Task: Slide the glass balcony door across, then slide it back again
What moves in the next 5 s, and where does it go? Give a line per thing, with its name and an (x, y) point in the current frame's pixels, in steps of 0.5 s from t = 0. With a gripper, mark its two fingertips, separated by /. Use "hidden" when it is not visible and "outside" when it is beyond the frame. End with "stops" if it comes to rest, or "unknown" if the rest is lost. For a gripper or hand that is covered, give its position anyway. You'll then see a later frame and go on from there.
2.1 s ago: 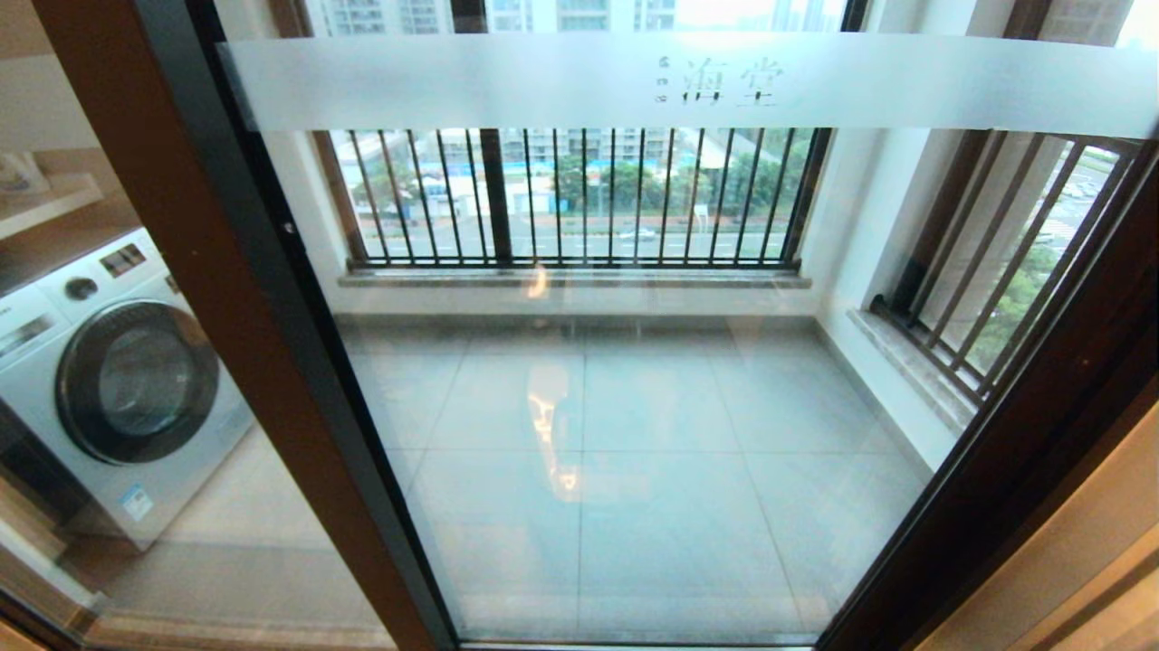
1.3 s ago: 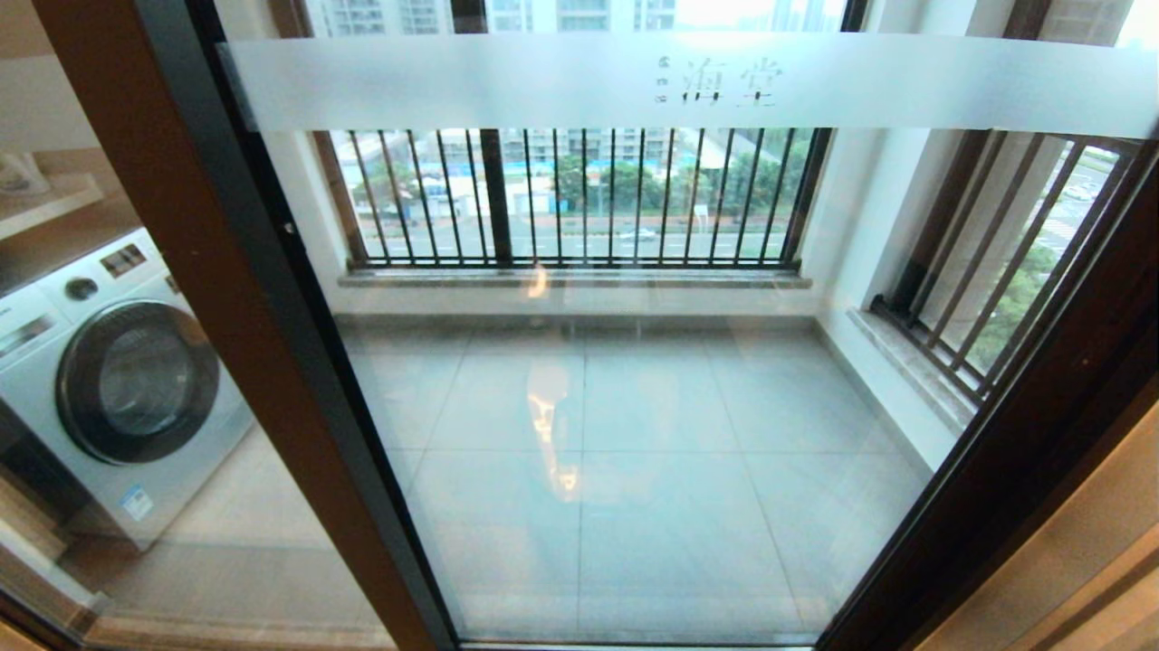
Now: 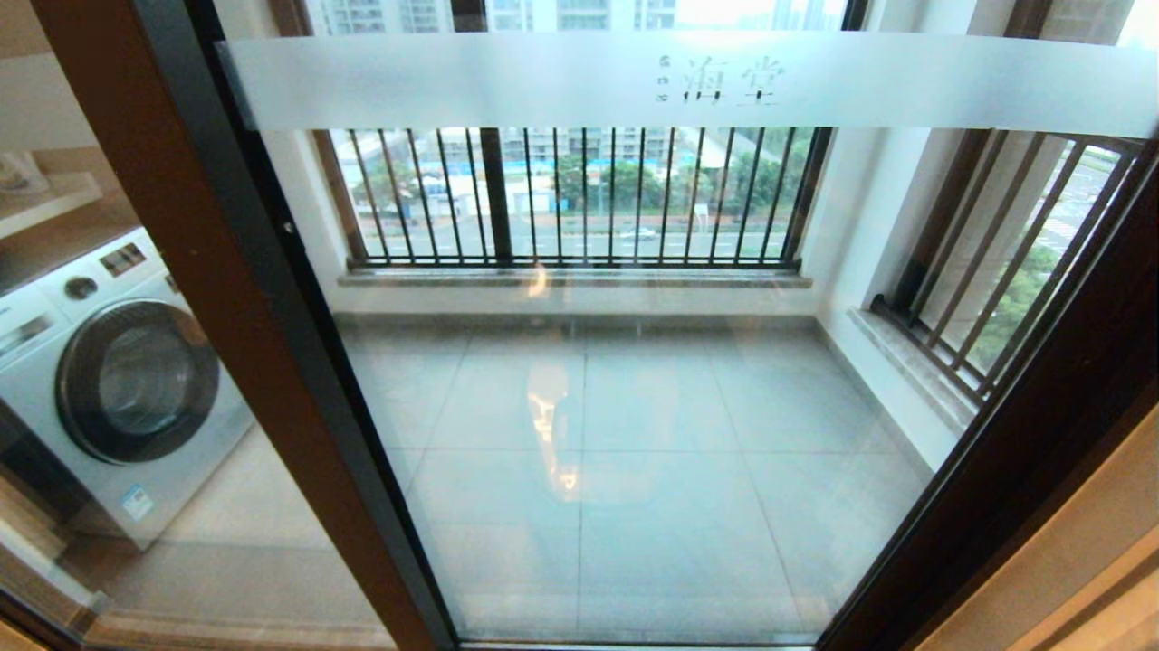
robot's right gripper: outside outside outside outside (1152, 290)/(1156, 290) outside outside (1124, 288)/(1128, 288) stops

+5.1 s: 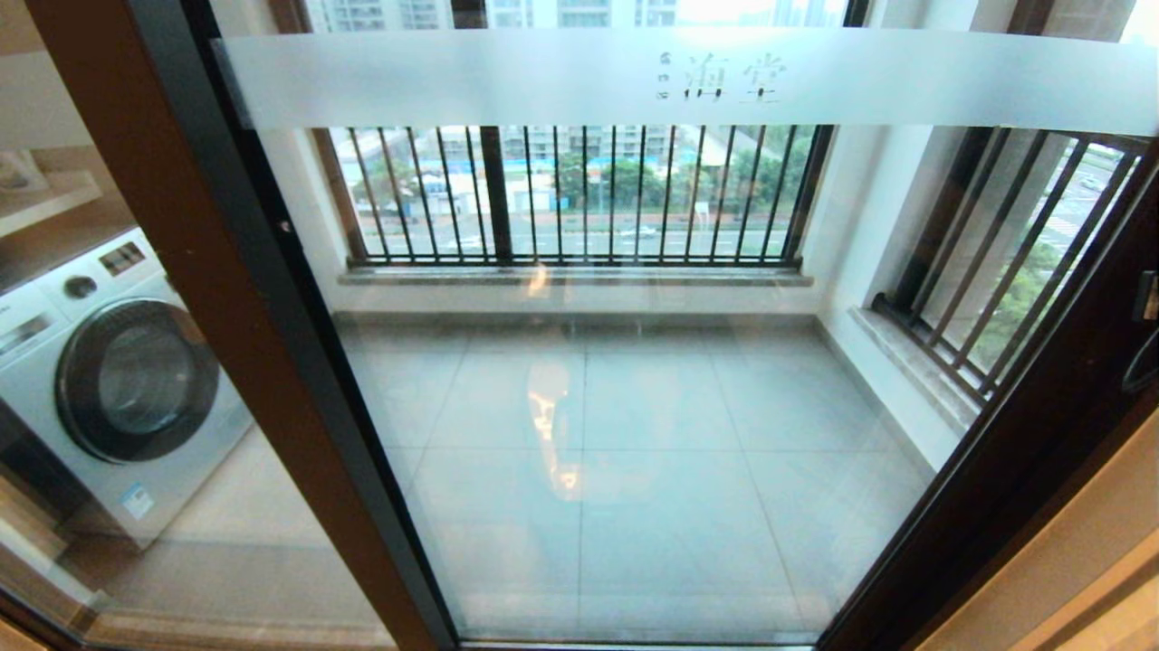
robot's right gripper: (1130, 280)/(1134, 280) (1118, 287)/(1122, 288) (1099, 287)/(1103, 287) (1075, 289)/(1079, 289) (1058, 292)/(1062, 293) (1088, 292)/(1092, 292) (1131, 293)/(1135, 293) (1104, 292)/(1107, 292) (1083, 281)/(1086, 281) (1073, 280)/(1076, 281) (1063, 284)/(1066, 285)

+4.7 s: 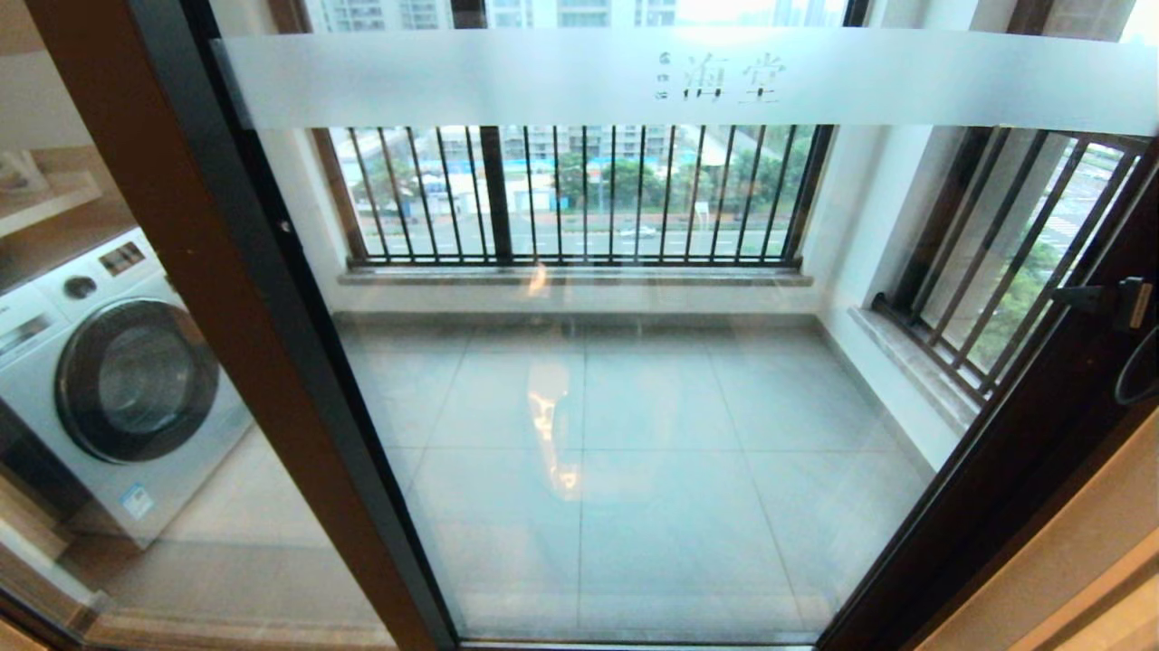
dark-framed sliding glass door: (679, 307) (679, 307) (676, 307) (673, 307) (670, 307) (635, 307) (610, 307) stops
robot's right gripper: (1071, 282)/(1075, 282) (1057, 284)/(1060, 284) (1039, 284)/(1042, 284) (1029, 284)/(1032, 285) (1013, 284)/(1016, 285) (994, 292)/(997, 292) (968, 304)/(971, 304) (1011, 301)/(1014, 302) (1103, 286)/(1107, 286) (1151, 269)/(1155, 270) (1111, 283)/(1114, 283)

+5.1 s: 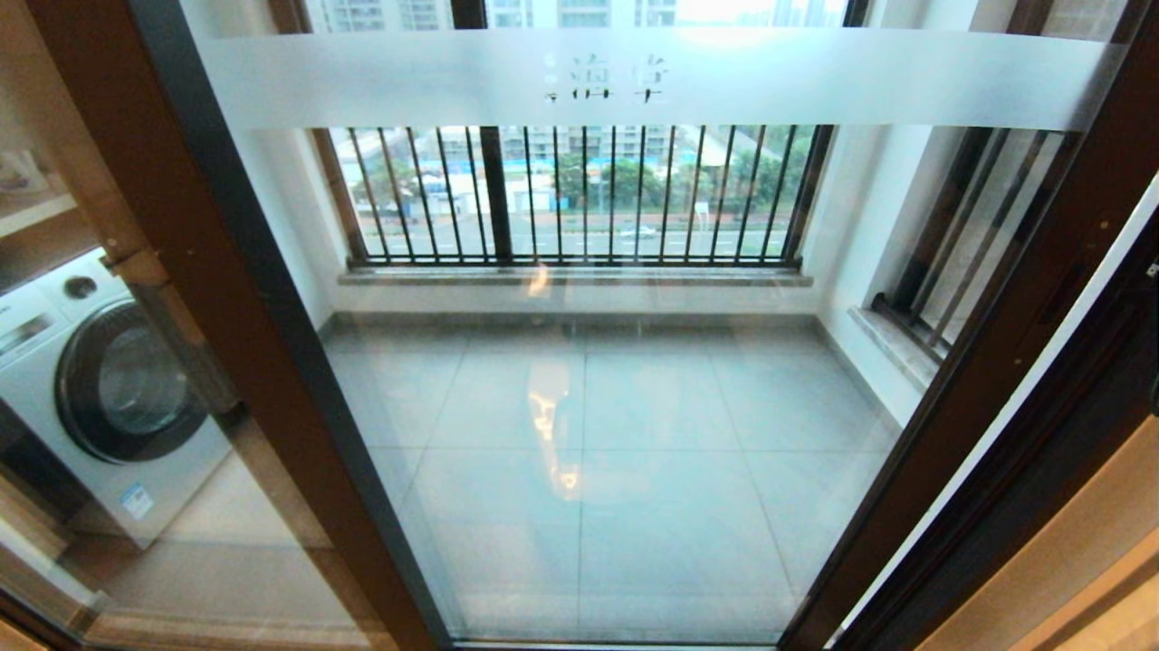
robot's right gripper: (1102, 278)/(1105, 279) (1079, 267)/(1083, 267) (1055, 273)/(1058, 273) (1044, 274)/(1046, 275) (1022, 281)/(1025, 282) (1022, 282)/(1025, 282) (1102, 283)/(1106, 283) (1095, 265)/(1098, 265) (1070, 259)/(1073, 259) (1040, 258)/(1043, 259) (1019, 265)/(1021, 265)

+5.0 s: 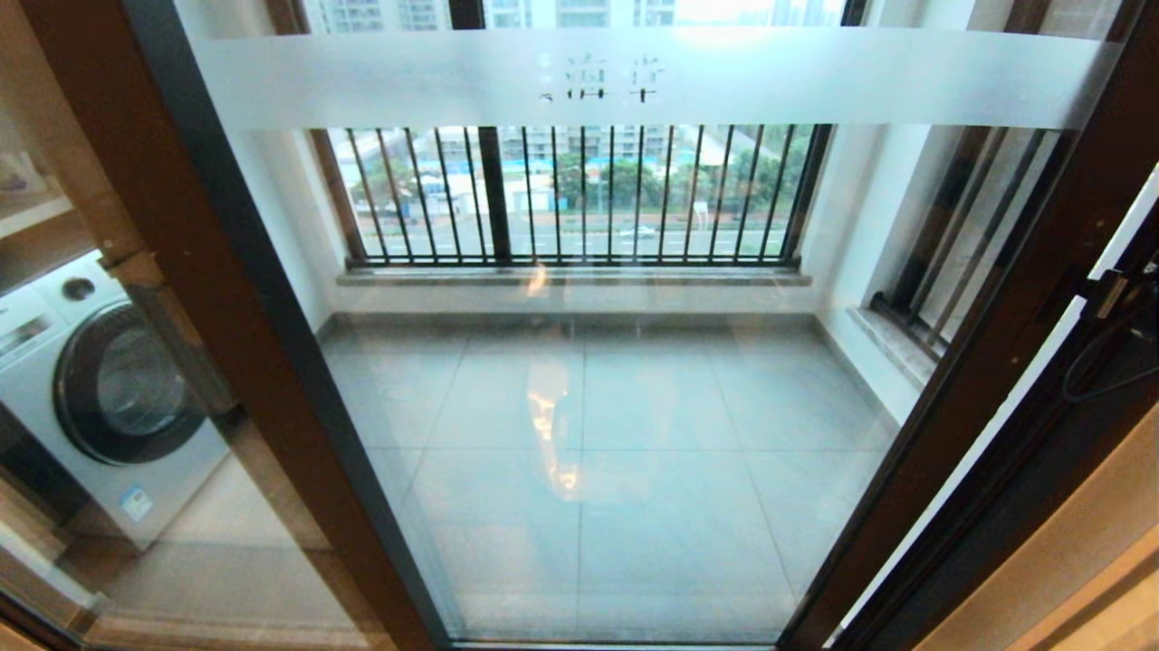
dark-framed sliding glass door: (601, 307) (593, 307) (576, 307) (558, 307) (545, 307) (535, 307) (523, 307) (511, 307) (505, 307) (498, 307) (488, 307)
robot's right gripper: (1019, 265)/(1021, 265) (1007, 264)/(1010, 264) (993, 264)/(996, 264) (974, 270)/(976, 270) (957, 270)/(959, 270) (947, 270)/(950, 270) (933, 270)/(936, 270) (929, 270)/(931, 270) (919, 272)/(922, 272) (911, 274)/(913, 274) (899, 276)/(902, 276)

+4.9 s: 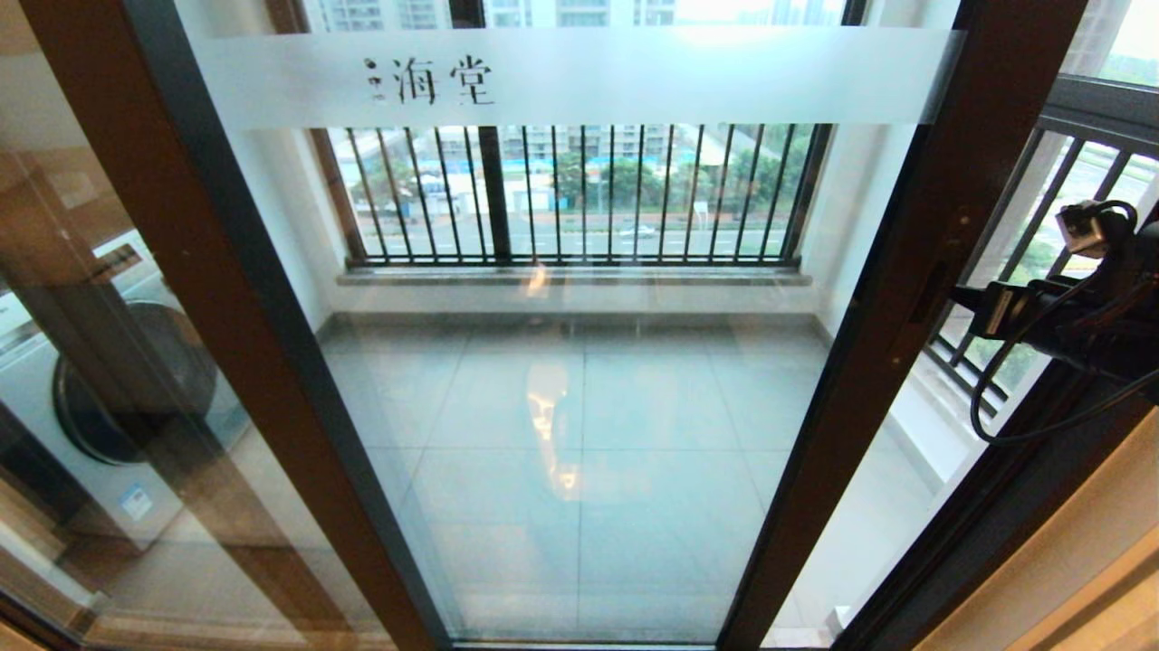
dark-framed sliding glass door: (491, 307) (480, 307) (469, 307) (460, 307) (450, 307) (442, 307) (435, 307) (426, 307) stops
robot's right gripper: (902, 276)/(905, 276) (892, 277)/(895, 277) (879, 279)/(882, 279) (870, 281)/(873, 281) (861, 280)/(864, 280) (849, 283)/(851, 283) (842, 284)/(845, 284) (837, 284)/(840, 284) (830, 284)/(833, 284) (822, 286)/(825, 286) (815, 288)/(818, 287)

